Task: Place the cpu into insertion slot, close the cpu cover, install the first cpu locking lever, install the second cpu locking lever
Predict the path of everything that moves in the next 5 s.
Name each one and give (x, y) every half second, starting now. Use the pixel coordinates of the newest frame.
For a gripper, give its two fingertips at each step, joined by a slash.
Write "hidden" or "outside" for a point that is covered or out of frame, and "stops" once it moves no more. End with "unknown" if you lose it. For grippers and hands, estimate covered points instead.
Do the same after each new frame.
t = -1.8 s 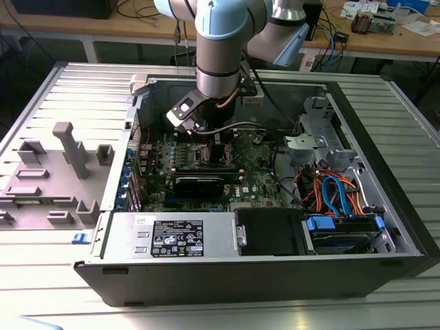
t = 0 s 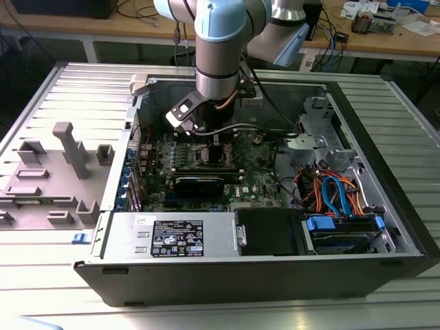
gripper: (213, 164)/(212, 150) (214, 165)/(212, 148) (214, 160)/(213, 143) (215, 155)/(215, 150) (215, 150)/(215, 150) (215, 145)/(215, 145) (215, 145)/(215, 145) (217, 146)/(217, 146) (224, 146)/(224, 146) (227, 140)/(227, 140) (230, 137)/(230, 137)

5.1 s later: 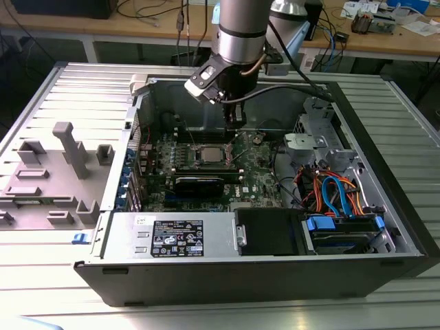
metal CPU cover frame: (237, 147) (237, 147) (237, 147) (231, 148) (225, 150) (219, 151) (212, 153) stops
gripper: (231, 137)/(231, 137) (240, 137)/(239, 137) (248, 138)/(248, 137) (256, 139)/(256, 139) (251, 139)/(251, 139) (240, 140)/(240, 139) (232, 140)/(232, 140) (226, 140)/(226, 140) (219, 142)/(219, 142) (215, 143)/(215, 142) (209, 145)/(209, 145)

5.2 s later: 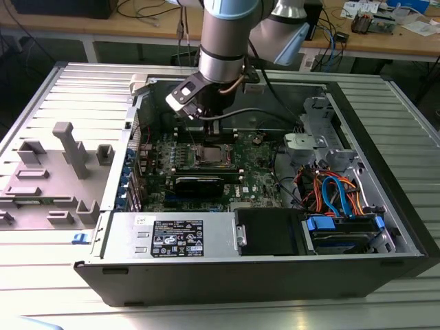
gripper: (207, 146)/(207, 146) (206, 150)/(206, 150) (205, 153)/(205, 153) (205, 155)/(205, 154) (210, 152)/(210, 152) (213, 147)/(213, 147) (213, 142)/(213, 142) stops

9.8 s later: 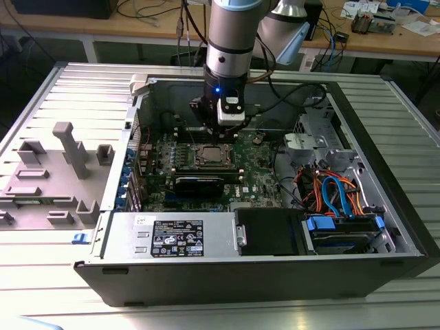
gripper: (216, 144)/(215, 143) (216, 144)/(216, 144) (216, 144)/(216, 144) (216, 144)/(216, 144) (216, 145)/(216, 145) (215, 145)/(215, 145) (208, 144)/(207, 144) (200, 144)/(199, 144) (194, 143)/(194, 143) (191, 138)/(190, 138) (185, 138)/(185, 138)

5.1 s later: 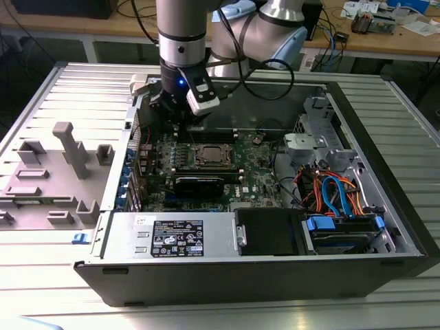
thin metal locking lever: (190, 133) (190, 133) (190, 133) (191, 133) (196, 133) (202, 135) (208, 138) stops
gripper: (183, 137)/(183, 137) (180, 134)/(180, 134) (179, 130)/(179, 130) (186, 129)/(185, 129) (194, 129)/(194, 129) (196, 129)/(196, 129) (201, 131)/(201, 131) (204, 133)/(204, 133) (204, 133)/(204, 133) (204, 135)/(204, 135) (204, 137)/(203, 137)

